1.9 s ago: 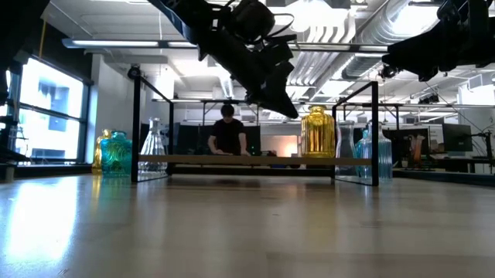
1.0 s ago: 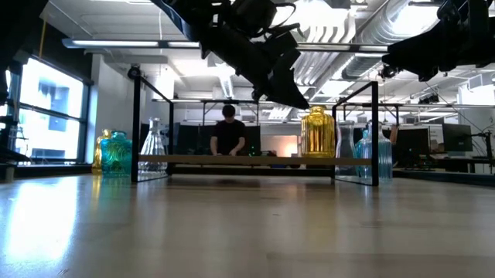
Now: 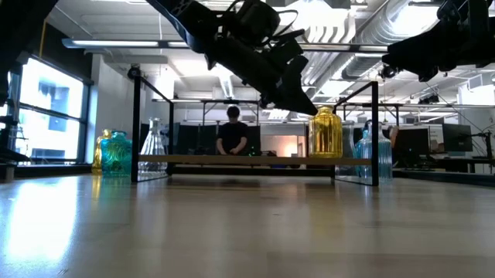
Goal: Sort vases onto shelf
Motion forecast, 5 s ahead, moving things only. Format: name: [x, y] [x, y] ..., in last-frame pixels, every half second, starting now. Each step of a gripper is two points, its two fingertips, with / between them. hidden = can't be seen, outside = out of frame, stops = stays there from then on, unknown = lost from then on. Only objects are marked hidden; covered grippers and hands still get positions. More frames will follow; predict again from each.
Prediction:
robot's left gripper: [318, 113]/[318, 113] [321, 107]/[321, 107] [302, 116]/[302, 116] [302, 126]/[302, 126] [309, 131]/[309, 131] [316, 126]/[316, 126] [318, 125]/[318, 125] [315, 126]/[315, 126] [297, 99]/[297, 99] [239, 8]/[239, 8] outside
robot's right gripper: [387, 51]/[382, 59] [387, 50]/[382, 58] [387, 53]/[382, 61] [387, 53]/[382, 61] [387, 52]/[382, 60] [387, 52]/[382, 60] [387, 52]/[382, 60] [387, 52]/[382, 60] [387, 56]/[382, 63] [387, 56]/[383, 63] [388, 64]/[383, 71]

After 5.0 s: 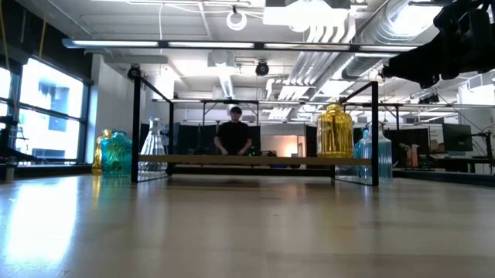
robot's left gripper: outside outside [104, 37]/[104, 37] [94, 81]/[95, 81] [100, 67]/[101, 64] [103, 60]/[104, 57] [103, 60]/[104, 58] [105, 54]/[106, 52] stops
robot's right gripper: [388, 64]/[383, 71] [387, 53]/[382, 62] [387, 48]/[382, 57] [390, 16]/[385, 26] [384, 34]/[384, 41] [392, 12]/[387, 21] outside/[390, 10] outside/[392, 5] [362, 3]/[364, 5] [395, 42]/[397, 42] [388, 44]/[389, 43]

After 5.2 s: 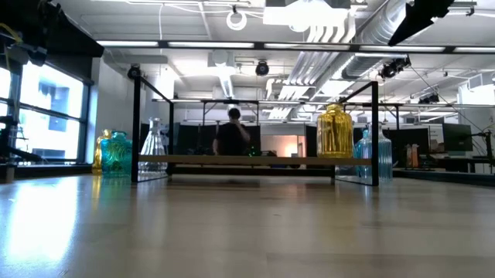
yellow ribbed glass vase: [334, 133] [334, 133] [334, 133] [334, 133] [334, 133] [334, 133] [327, 132] [320, 132] stops
wooden shelf with black metal frame: [254, 151] [254, 151] [254, 151] [254, 151] [254, 151] [254, 151] [247, 151] [241, 151] stops
robot's right gripper: [388, 46]/[389, 45] [389, 64]/[392, 64] [378, 86]/[383, 83] [376, 91]/[384, 90] [372, 112]/[381, 109] [366, 111]/[376, 110] [370, 129]/[379, 128] [370, 123]/[378, 122] [371, 123]/[376, 122] [370, 128]/[374, 128] [370, 137]/[376, 137]

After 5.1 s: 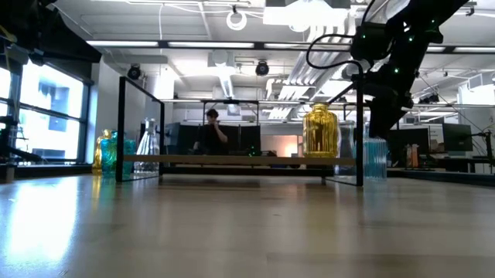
robot's right gripper: [370, 137]/[376, 137] [366, 135]/[373, 136] [367, 135]/[373, 135] [368, 134]/[370, 134] [374, 137]/[378, 136] [369, 132]/[376, 132] [363, 121]/[370, 122] [366, 122]/[373, 123] [367, 123]/[374, 124] stops

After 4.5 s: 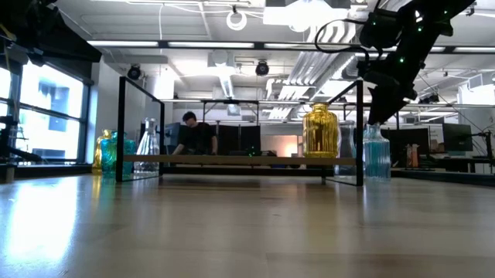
clear ribbed glass vase: [374, 154] [376, 154] [379, 154] [389, 154] [400, 153] stops
robot's right gripper: [369, 124]/[375, 125] [370, 124]/[373, 124] [377, 122]/[380, 122] [389, 110]/[392, 111] [394, 118]/[396, 119] [394, 117]/[397, 119] [393, 117]/[397, 119] [391, 117]/[398, 120] [389, 132]/[397, 134] [386, 131]/[392, 132] [387, 131]/[390, 132]

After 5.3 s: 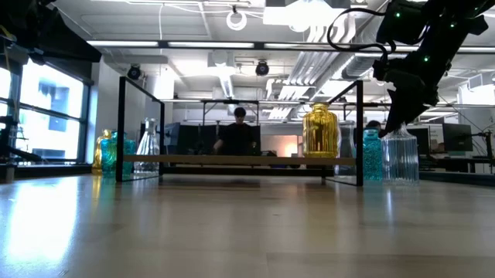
clear ribbed glass vase: [400, 153] [412, 149] [385, 96] [357, 43] [307, 55] [275, 67] [255, 81] [227, 91] [209, 97] [197, 116] [202, 117]
robot's right gripper: [387, 131]/[390, 132] [394, 122]/[397, 123] [391, 59]/[395, 61] [351, 12]/[353, 15] [291, 15]/[292, 18] [265, 21]/[267, 26] [252, 54]/[254, 58] [223, 59]/[224, 63] [192, 73]/[194, 76] [193, 85]/[195, 88] [198, 88]/[199, 91]

